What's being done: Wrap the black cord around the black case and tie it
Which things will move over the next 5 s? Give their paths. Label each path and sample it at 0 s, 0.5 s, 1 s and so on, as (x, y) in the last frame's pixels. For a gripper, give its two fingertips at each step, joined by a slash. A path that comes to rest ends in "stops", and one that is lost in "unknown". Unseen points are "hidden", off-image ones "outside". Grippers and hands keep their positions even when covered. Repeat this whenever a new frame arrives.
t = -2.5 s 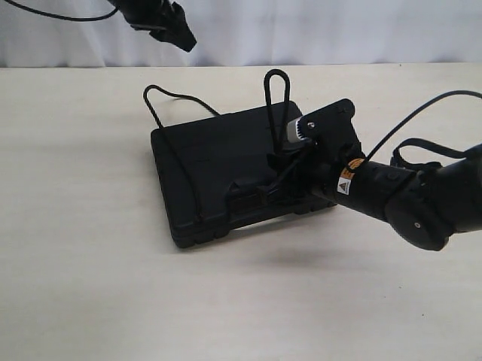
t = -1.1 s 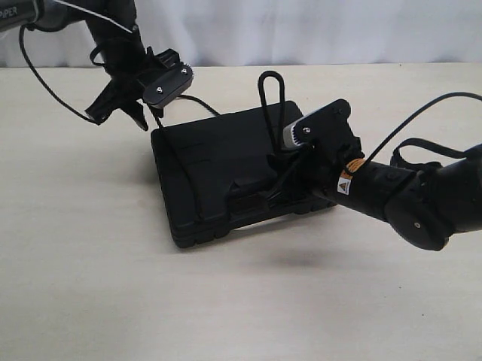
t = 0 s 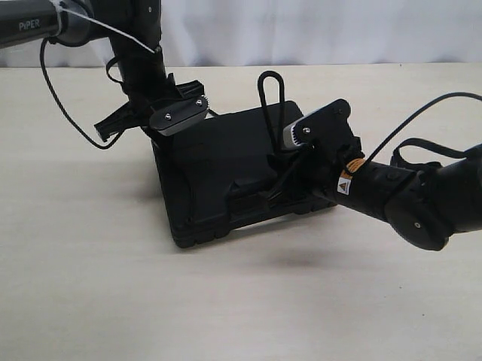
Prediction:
black cord: (220, 135) (234, 128) (244, 121) (241, 116) (241, 115) (242, 115) (247, 119) (252, 120) (256, 122) stops
robot's left gripper: (169, 151)/(167, 152) (211, 125)/(210, 126) (222, 83)/(221, 85) (214, 75)/(214, 77) (208, 74)/(207, 75) (226, 74)/(225, 76) (245, 97)/(244, 99) (262, 94)/(261, 96) (270, 99)/(270, 101) stops
robot's right gripper: (270, 157)/(273, 156) (270, 157)/(273, 156) (267, 160)/(270, 158) (266, 161)/(269, 159) (267, 160)/(270, 158) (267, 160)/(270, 158) (268, 159)/(271, 157) (268, 160)/(291, 150) (279, 169)/(324, 154) (315, 148)/(369, 136) (308, 110)/(339, 101)

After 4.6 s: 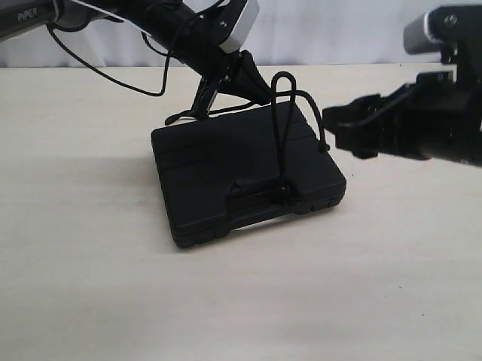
black cord: (258, 123) (258, 123) (258, 123) (262, 116) (265, 108) (264, 96) (264, 94) (265, 94) (265, 93) (261, 94) (238, 102)
robot's left gripper: (270, 100)/(269, 101) (269, 100)/(269, 101) (269, 100)/(269, 101) (273, 97)/(272, 99) (266, 45)/(261, 70) (306, 2)/(303, 31) (307, 24)/(304, 54) (297, 55)/(295, 81) (289, 53)/(288, 79) (288, 61)/(288, 64) (251, 10)/(252, 11)
robot's right gripper: (323, 116)/(371, 108) (316, 113)/(346, 105) (296, 114)/(322, 107) (308, 96)/(311, 95) (320, 52)/(323, 51) outside outside outside outside outside (357, 40)/(418, 35)

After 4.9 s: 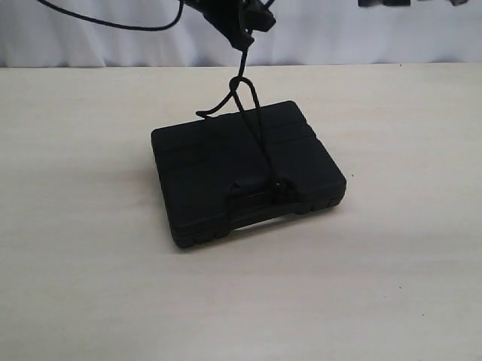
black plastic case: (247, 171) (247, 171) (242, 171) (236, 171) (238, 177) (251, 172) (254, 171) (252, 173) (247, 172) (239, 166) (231, 161)
black cord: (245, 102) (211, 105) (201, 106) (192, 107) (178, 111) (152, 121) (144, 123) (139, 129) (138, 130) (142, 127) (145, 124)
robot's left gripper: (268, 20)/(269, 22) outside (126, 8)/(127, 9) (124, 13)/(125, 13) (88, 34)/(89, 34) (32, 83)/(32, 83) (27, 108)/(28, 108) (13, 138)/(14, 138) (0, 137)/(8, 136) outside/(1, 83) (27, 28)/(27, 28)
robot's right gripper: (358, 4)/outside (305, 168)/(348, 178) (252, 204)/(287, 218) (259, 193)/(289, 214) (292, 181)/(308, 188) (312, 147)/(322, 150) (315, 154)/(325, 158) (313, 154)/(323, 158) (317, 157)/(326, 161) (330, 149)/(339, 153) (285, 141)/(296, 144)

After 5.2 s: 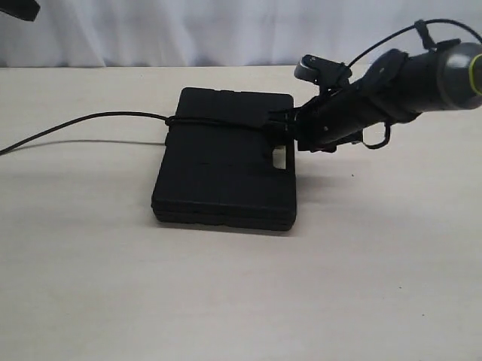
robot's left gripper: (34, 12)/(34, 13) outside outside outside outside outside outside outside outside outside outside
robot's right gripper: (268, 140)/(297, 146) (379, 153)/(382, 152) outside outside outside outside outside outside outside outside outside

